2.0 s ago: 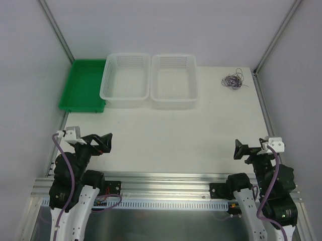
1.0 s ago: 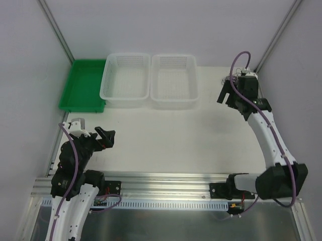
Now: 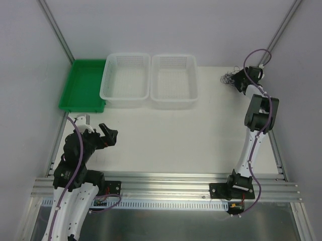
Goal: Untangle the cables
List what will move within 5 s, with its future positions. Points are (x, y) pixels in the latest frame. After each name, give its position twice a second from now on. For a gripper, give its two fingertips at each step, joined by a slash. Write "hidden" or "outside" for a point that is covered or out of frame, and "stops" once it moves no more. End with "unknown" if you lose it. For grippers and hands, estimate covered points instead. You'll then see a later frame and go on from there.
tangled cable bundle: (231, 79) (227, 90) (212, 118) (198, 129) (185, 139) (178, 143) (178, 143) (179, 143) (192, 141) (197, 141) (196, 141)
thin brown cable: (231, 79) (228, 89) (212, 117) (198, 126) (184, 136) (177, 140) (177, 140) (174, 140) (160, 136) (158, 137) (164, 140)
thin dark purple cable: (231, 79) (227, 90) (212, 118) (198, 129) (185, 139) (178, 143) (178, 143) (179, 143) (192, 141) (197, 141) (196, 141)
thin brown cable: (231, 79) (227, 90) (212, 118) (198, 129) (185, 139) (178, 143) (178, 143) (179, 143) (192, 141) (197, 141) (196, 141)
robot's left gripper: (100, 133)/(117, 130) (100, 132)/(117, 130) (108, 133)/(124, 133) (124, 138)/(136, 137) (145, 143)/(160, 144) (165, 124)/(177, 130) (173, 131)/(174, 132) (167, 135)/(168, 135) (134, 130)/(135, 130) (120, 135)/(121, 135) (139, 128)/(154, 131)
robot's right gripper: (232, 78)/(236, 85) (230, 97)/(230, 97) (213, 121)/(213, 121) (180, 141)/(181, 141) (186, 142)/(199, 141) (190, 144)/(203, 142) (185, 147)/(198, 145) (184, 148)/(191, 148) (205, 143)/(205, 143) (206, 144)/(215, 145) (199, 138)/(216, 137)

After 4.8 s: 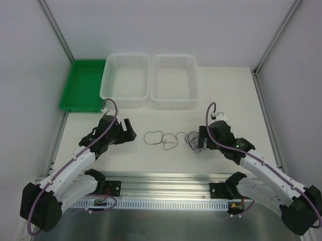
thin brown cable: (164, 140) (164, 140) (168, 140) (174, 140) (166, 139) (157, 138) (138, 137) (135, 129) (119, 81) (129, 79) (135, 79)
robot's left gripper: (122, 137)/(136, 134) (160, 127)/(175, 133) (175, 140)/(187, 146) (178, 142)/(179, 142) (177, 142)/(178, 142) (170, 135)/(170, 135) (130, 121)/(130, 121) (133, 113)/(134, 113) (122, 59)/(122, 59) (127, 57)/(129, 57) (119, 74)/(137, 73)
robot's right gripper: (199, 141)/(216, 141) (201, 140)/(218, 138) (203, 143)/(220, 142) (203, 143)/(221, 143) (199, 145)/(216, 145) (205, 148)/(207, 148) (211, 147)/(212, 147) (200, 147)/(217, 147) (202, 143)/(220, 142) (202, 145)/(218, 143) (203, 147)/(220, 145)

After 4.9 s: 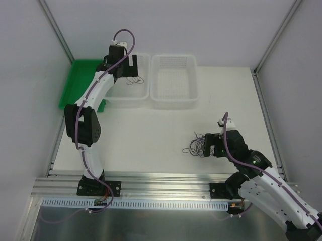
tangled cable bundle: (199, 146) (199, 146) (199, 146) (191, 146) (185, 146) (184, 145) (185, 143) (185, 143) (187, 143) (193, 143) (200, 143)
thin dark purple cable: (199, 146) (199, 146) (199, 146) (191, 146) (185, 146) (184, 145) (185, 143) (185, 143) (187, 143) (193, 143) (200, 143)
thin brown cable: (199, 146) (199, 146) (199, 146) (191, 146) (185, 146) (184, 145) (185, 143) (185, 143) (187, 143) (193, 143) (200, 143)
robot's left gripper: (119, 73)/(136, 72) (142, 106)/(159, 109) (155, 148)/(171, 153) (149, 150)/(165, 155) (156, 149)/(170, 153) (168, 156)/(176, 156) (169, 157)/(175, 158) (171, 154)/(174, 155) (173, 154)/(173, 154) (152, 145)/(152, 145) (132, 145)/(133, 145)
robot's right gripper: (203, 147)/(220, 145) (203, 146)/(221, 145) (199, 147)/(215, 147) (195, 145)/(196, 145) (190, 146)/(190, 146) (187, 145)/(187, 145) (188, 141)/(188, 141) (188, 142)/(189, 142) (190, 142)/(191, 142) (198, 142)/(199, 142) (209, 143)/(209, 143)

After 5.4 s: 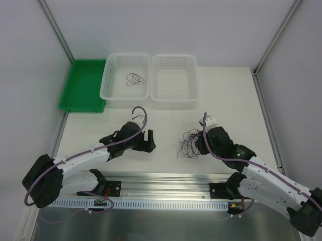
tangled cable bundle: (191, 144) (182, 139) (179, 138) (180, 137) (192, 139) (203, 144) (206, 146) (209, 148) (203, 148) (190, 145) (177, 141)
thin dark purple cable: (191, 144) (182, 139) (179, 138) (180, 137) (192, 139) (203, 144) (206, 146) (209, 148) (204, 149) (192, 146) (185, 145)
thin brown cable: (191, 144) (182, 139) (179, 138) (180, 137) (192, 139) (203, 144) (206, 146) (209, 148) (203, 148) (190, 145) (177, 141)
robot's left gripper: (142, 142)/(155, 145) (159, 137)/(167, 149) (166, 144)/(171, 153) (171, 147)/(171, 147) (139, 134)/(140, 134) (136, 142)/(138, 142) (159, 145)/(170, 148) (196, 143)/(208, 147) (201, 149)/(205, 150) (179, 144)/(180, 144) (175, 145)/(176, 145)
robot's right gripper: (196, 143)/(196, 143) (185, 136)/(185, 136) (183, 137)/(183, 137) (185, 135)/(185, 135) (208, 132)/(208, 132) (205, 140)/(206, 140) (194, 138)/(207, 136) (214, 138)/(229, 140) (215, 143)/(230, 146) (202, 145)/(214, 146) (185, 148)/(193, 148)

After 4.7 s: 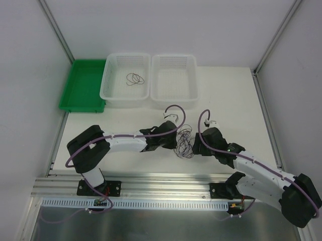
tangled cable bundle: (184, 143) (170, 139) (155, 135) (138, 134) (133, 135) stops
thin dark purple cable: (187, 145) (183, 145) (182, 143) (205, 140) (220, 137) (209, 120) (191, 93) (178, 80) (177, 79) stops
thin brown cable: (184, 143) (170, 139) (155, 135) (138, 134) (133, 135) stops
robot's left gripper: (177, 144)/(177, 144) (171, 145)/(171, 145) (141, 135)/(141, 135) (124, 136)/(124, 136) (118, 139)/(119, 139) (122, 136)/(137, 134) (116, 131)/(134, 132) (109, 131)/(127, 132) (109, 131)/(127, 132) (110, 133)/(128, 133) (111, 134)/(129, 135)
robot's right gripper: (193, 148)/(203, 149) (188, 148)/(188, 148) (210, 140)/(210, 140) (227, 130)/(227, 130) (245, 119)/(245, 119) (224, 120)/(224, 120) (209, 74)/(209, 74) (187, 50)/(187, 50) (175, 64)/(189, 61) (158, 101)/(171, 96) (137, 141)/(145, 138)

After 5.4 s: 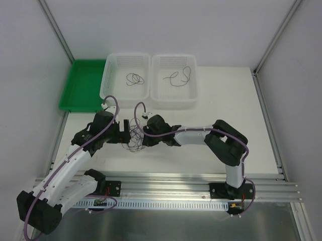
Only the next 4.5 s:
tangled cable bundle: (134, 137) (152, 144) (153, 146) (153, 147) (183, 136) (207, 130) (200, 132) (194, 135) (191, 136) (191, 137)
thin brown cable: (134, 137) (150, 145) (151, 147) (151, 147) (130, 142) (112, 136) (122, 123) (132, 111) (135, 94) (131, 76)
robot's left gripper: (113, 135)/(130, 136) (123, 137)/(138, 137) (139, 137)/(151, 139) (146, 136)/(147, 136) (128, 130)/(128, 130) (111, 127)/(111, 126) (121, 123)/(122, 123) (128, 107)/(129, 107) (125, 67)/(126, 67) (124, 54)/(125, 54)
robot's right gripper: (143, 143)/(143, 143) (161, 148)/(161, 148) (162, 151)/(162, 151) (162, 150)/(162, 150) (183, 145)/(183, 145) (213, 135)/(213, 135) (203, 140)/(204, 140) (192, 145)/(195, 144) (185, 148)/(200, 144) (195, 145)/(211, 141)

